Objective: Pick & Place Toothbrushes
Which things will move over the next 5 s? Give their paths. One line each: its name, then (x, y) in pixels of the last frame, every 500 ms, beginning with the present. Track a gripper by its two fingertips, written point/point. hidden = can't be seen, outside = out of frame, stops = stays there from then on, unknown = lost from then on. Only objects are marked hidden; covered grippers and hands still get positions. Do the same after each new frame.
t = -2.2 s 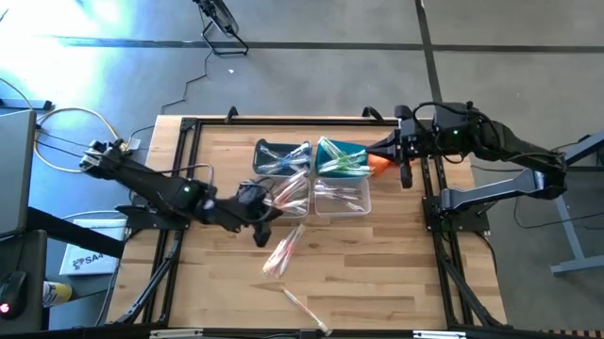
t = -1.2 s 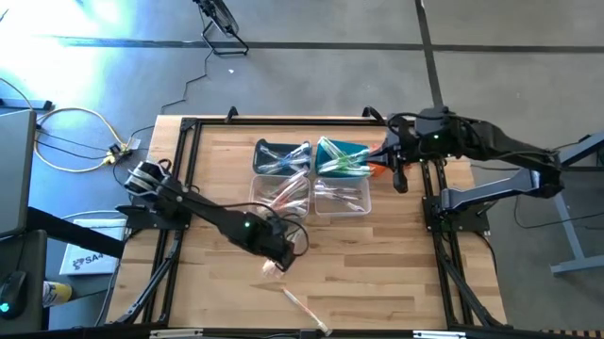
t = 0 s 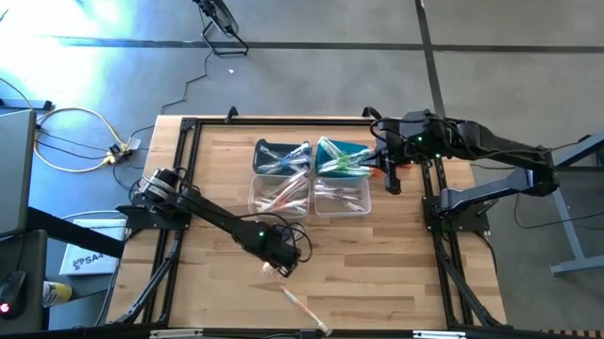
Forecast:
wrapped pink toothbrush: (281, 250) (281, 250) (281, 249) (281, 248) (281, 247) (283, 235) (282, 220) (281, 204) (280, 197) stops
robot's left gripper: (273, 253)/(278, 257) (275, 250)/(280, 254) (274, 251)/(279, 254) (277, 252)/(278, 253) (279, 251)/(279, 251) (281, 240)/(281, 240) (279, 213)/(279, 213) (277, 187)/(277, 187) (282, 191)/(282, 191) (278, 191)/(278, 191) (278, 188)/(279, 195)
robot's right gripper: (359, 164)/(359, 164) (360, 164)/(360, 164) (360, 164)/(360, 164) (360, 164)/(360, 164) (360, 164)/(360, 164) (364, 168)/(364, 167) (365, 162)/(365, 162) (365, 158)/(365, 158) (367, 151)/(367, 151) stops

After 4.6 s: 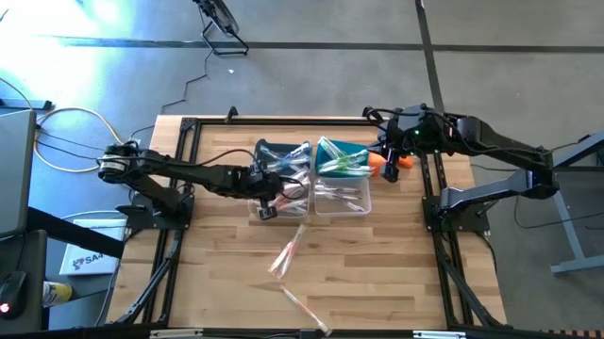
robot's left gripper: (278, 191)/(278, 191) (277, 188)/(279, 195) (280, 181)/(282, 189) (288, 194)/(292, 201) (292, 217)/(297, 223) (294, 238)/(300, 243) (292, 245)/(299, 248) (288, 245)/(295, 248) (290, 246)/(297, 249) stops
robot's right gripper: (367, 149)/(367, 149) (367, 150)/(367, 150) (367, 150)/(367, 150) (368, 155)/(368, 155) (365, 161)/(365, 161) stops

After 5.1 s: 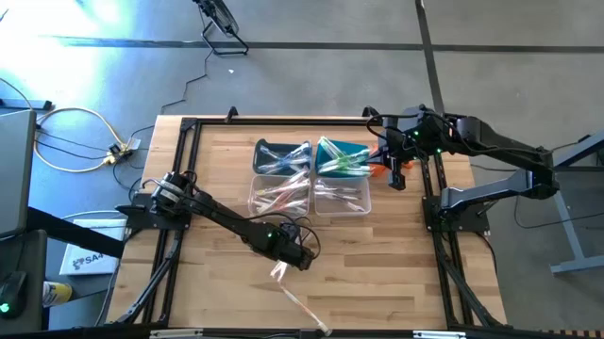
wrapped red toothbrush: (291, 251) (291, 250) (286, 238) (285, 215) (290, 200) (291, 195) (287, 196) stops
robot's left gripper: (292, 250)/(297, 252) (295, 251)/(297, 252) (289, 242)/(290, 243) (282, 217)/(283, 218) (282, 191)/(282, 192) (281, 192)/(282, 193) (286, 192)/(287, 193) (287, 194)/(287, 195) (286, 196)/(286, 199) stops

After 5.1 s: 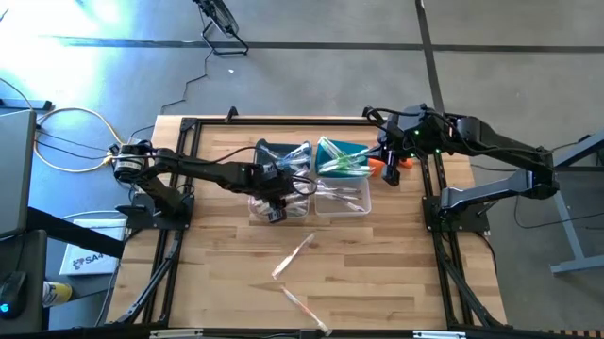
robot's left gripper: (285, 195)/(287, 203) (288, 194)/(290, 203) (291, 192)/(293, 201) (300, 185)/(304, 192) (305, 186)/(310, 192) (303, 211)/(307, 217) (298, 231)/(304, 237) (291, 239)/(298, 245) (293, 243)/(299, 249) (298, 246)/(304, 253) (299, 249)/(300, 250)

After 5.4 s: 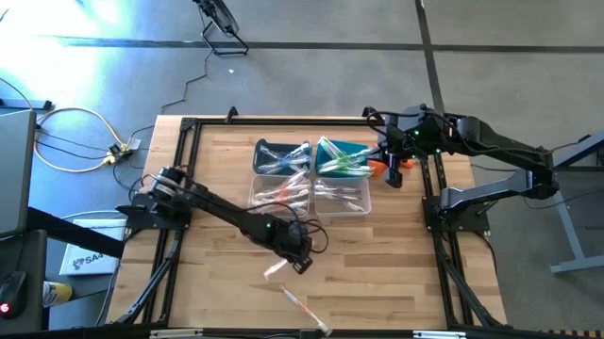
wrapped red and white toothbrush: (289, 258) (278, 244) (277, 205) (280, 177) (284, 173) (284, 178) (283, 183) stops
robot's left gripper: (297, 252)/(298, 253) (287, 240)/(288, 241) (285, 204)/(286, 205) (286, 179)/(286, 180) (290, 173)/(290, 174) (290, 180)/(290, 181) (289, 177)/(289, 182) (289, 175)/(291, 184) (293, 180)/(295, 190) (296, 193)/(298, 204) (303, 213)/(303, 225)
robot's right gripper: (366, 158)/(366, 158) (367, 159)/(367, 158) (366, 159)/(366, 158) (367, 158)/(367, 158) (366, 157)/(366, 157) (366, 154)/(366, 154) (366, 154)/(366, 154) (366, 154)/(366, 154) (366, 156)/(366, 156) (387, 156)/(387, 156) (408, 154)/(408, 154)

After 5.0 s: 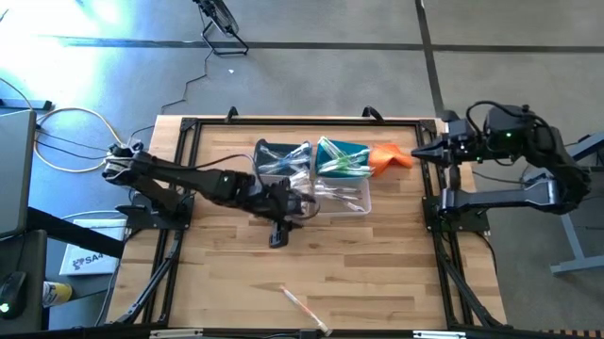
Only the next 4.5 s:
wrapped orange and white toothbrush: (306, 310) (306, 310) (306, 310) (306, 310) (306, 310) (309, 306) (313, 303) (317, 291) (336, 249) (344, 228)
robot's left gripper: (303, 213)/(303, 225) (310, 245)/(308, 257) (301, 269)/(299, 281) (291, 286)/(287, 297) (292, 292)/(288, 303) (291, 293)/(289, 299) (291, 296)/(291, 297) (297, 291)/(297, 292) (317, 254)/(317, 255) (323, 232)/(323, 232)
robot's right gripper: (408, 154)/(408, 154) (408, 157)/(408, 157) (408, 159)/(408, 159) (409, 162)/(409, 162) (411, 165)/(411, 164) stops

